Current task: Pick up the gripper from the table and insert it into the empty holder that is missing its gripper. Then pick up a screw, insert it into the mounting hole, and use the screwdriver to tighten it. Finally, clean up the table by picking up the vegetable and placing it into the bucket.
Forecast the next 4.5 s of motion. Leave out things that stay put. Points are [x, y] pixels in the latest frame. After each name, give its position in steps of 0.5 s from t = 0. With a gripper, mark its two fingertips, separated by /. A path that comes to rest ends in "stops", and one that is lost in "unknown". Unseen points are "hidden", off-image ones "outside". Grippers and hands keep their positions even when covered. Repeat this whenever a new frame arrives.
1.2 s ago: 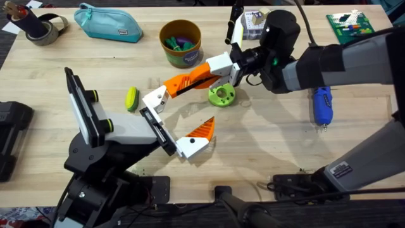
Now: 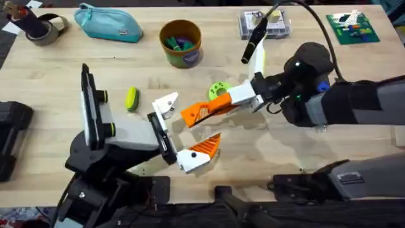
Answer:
orange ribbed gripper finger: [197, 113] [194, 112] [190, 110] [189, 109] [189, 108] [189, 105] [186, 104] [181, 104] [178, 103] [178, 103]
robot's right gripper: [211, 109]/[211, 109] [206, 106]/[206, 106] [205, 104]/[205, 104] [202, 107]/[202, 107] [202, 106]/[202, 106] [201, 103]/[201, 103] [197, 102]/[197, 102] [191, 104]/[191, 104] [188, 101]/[188, 101] [188, 101]/[188, 101]

